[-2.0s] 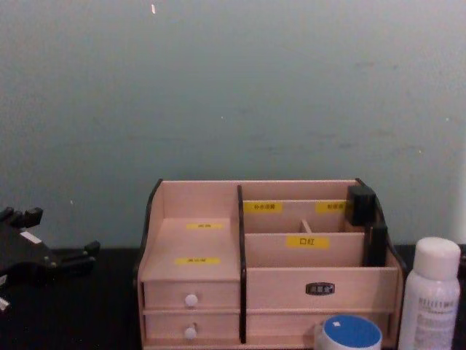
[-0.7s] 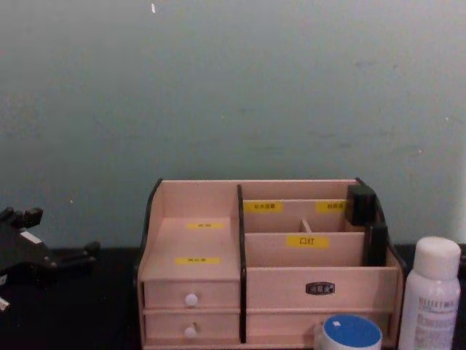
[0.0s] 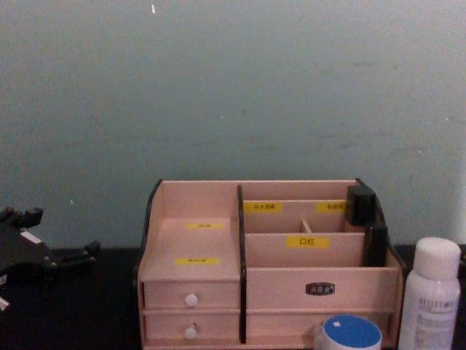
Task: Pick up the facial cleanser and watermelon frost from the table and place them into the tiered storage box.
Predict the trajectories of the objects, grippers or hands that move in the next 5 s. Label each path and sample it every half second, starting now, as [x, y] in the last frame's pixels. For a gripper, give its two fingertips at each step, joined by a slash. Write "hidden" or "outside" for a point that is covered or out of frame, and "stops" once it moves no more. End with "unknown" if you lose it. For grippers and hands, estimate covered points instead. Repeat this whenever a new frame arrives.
white spray bottle: [429, 314] [429, 314] [429, 314] [429, 314] [429, 314] [429, 314] [429, 314] [430, 314] [430, 314] [441, 293] [426, 219]
robot's right gripper: [456, 252]/outside outside outside outside [431, 330]/outside [414, 314]/[452, 278] [411, 313]/[449, 278] [415, 307]/[444, 281] [418, 304]/[441, 283] [437, 279]/[459, 260] [414, 200]/[439, 186]

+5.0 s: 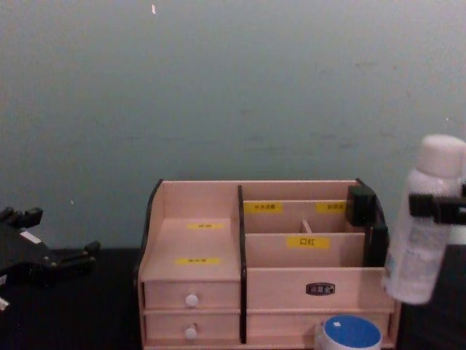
white spray bottle: [426, 219] [374, 175] [342, 170] [310, 165] [291, 162] [289, 165] [287, 182] [286, 198] [284, 206] [277, 209] [275, 210]
robot's right gripper: [414, 200]/[439, 186] [360, 157]/[385, 147] [315, 142]/[341, 133] [287, 144]/[313, 137] [278, 148]/[304, 141] [278, 150]/[303, 142] [275, 169]/[301, 161] [275, 186]/[300, 177] [274, 193]/[299, 184] [273, 195]/[300, 184] [266, 197]/[308, 181]

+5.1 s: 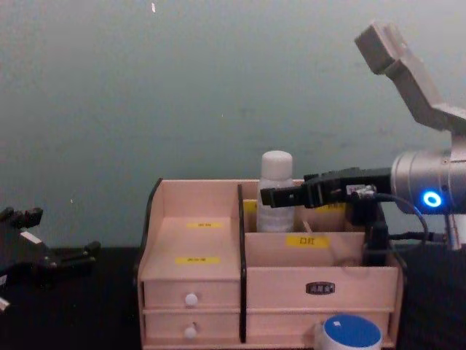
frosted cream jar with blue lid: [348, 349] [348, 349] [348, 349] [348, 349] [348, 349] [348, 349] [348, 349] [348, 349] [348, 349] [348, 349] [343, 331]
robot's right gripper: [266, 197]/[308, 181] [278, 192]/[319, 175] [328, 225]/[365, 201] [362, 304]/[390, 265] outside/[398, 313] outside/[394, 321] outside/[374, 317] outside/[363, 316] outside/[362, 317] [334, 349]/[357, 321] outside/[358, 323]

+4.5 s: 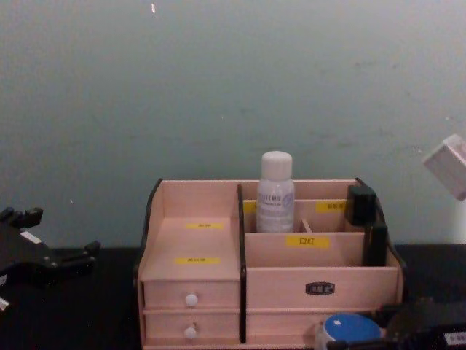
frosted cream jar with blue lid: [348, 349] [343, 331] [338, 311] [323, 284] [284, 255] [244, 226] [211, 204] [204, 216] [204, 217] [201, 225] [200, 226]
robot's right gripper: [334, 349]/[357, 321] outside/[358, 323] [342, 347]/[362, 316] [306, 265]/[329, 240] [257, 212]/[284, 194] [216, 196]/[245, 181] [192, 193]/[222, 179] [187, 208]/[217, 193] [188, 208]/[218, 194] [182, 211]/[224, 191] [183, 202]/[225, 183]

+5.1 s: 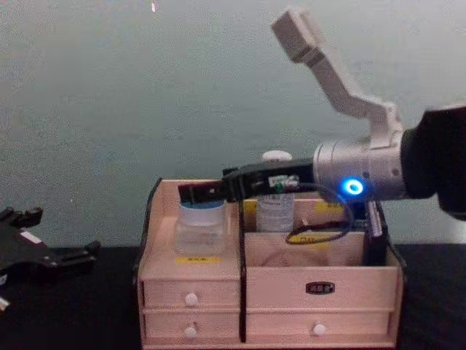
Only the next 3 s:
robot's right gripper: [184, 195]/[226, 177] [232, 171]/[273, 154] [335, 142]/[383, 132] [400, 157]/[457, 148] [410, 204]/outside [405, 223]/[462, 211] [405, 220]/[462, 209]

